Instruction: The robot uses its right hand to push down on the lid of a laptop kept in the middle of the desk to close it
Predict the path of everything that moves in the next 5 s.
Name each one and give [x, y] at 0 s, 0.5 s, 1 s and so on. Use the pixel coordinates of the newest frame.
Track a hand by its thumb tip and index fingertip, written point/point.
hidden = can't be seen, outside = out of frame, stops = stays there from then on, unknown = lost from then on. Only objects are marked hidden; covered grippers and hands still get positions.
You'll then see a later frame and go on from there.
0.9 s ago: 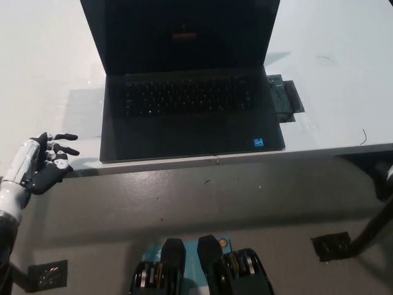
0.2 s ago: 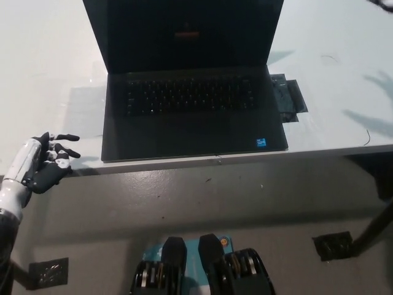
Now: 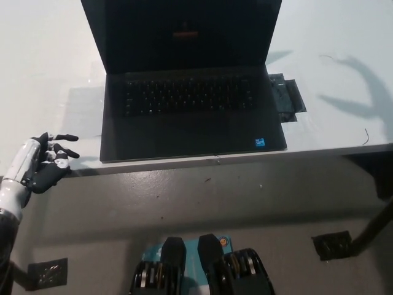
grey Dell laptop: [188, 75] [188, 75] [188, 75] [187, 76] [187, 81] [191, 104] [191, 111] stops
left robot hand: [56, 145]/[79, 138] [60, 146]/[83, 140] [71, 145]/[95, 140] [74, 140]/[98, 135] [74, 140]/[96, 135] [73, 140]/[96, 136] [69, 136]/[92, 133] [68, 131]/[91, 128] [67, 131]/[91, 128] [63, 131]/[86, 128] [60, 131]/[84, 128]
right robot hand: outside outside [216, 9]/[236, 0] [217, 22]/[233, 0] [219, 46]/[233, 0] [224, 95]/[241, 15] [235, 167]/[259, 114] [236, 164]/[266, 116] [247, 161]/[278, 110] [292, 159]/[331, 97] [333, 195]/[375, 147]

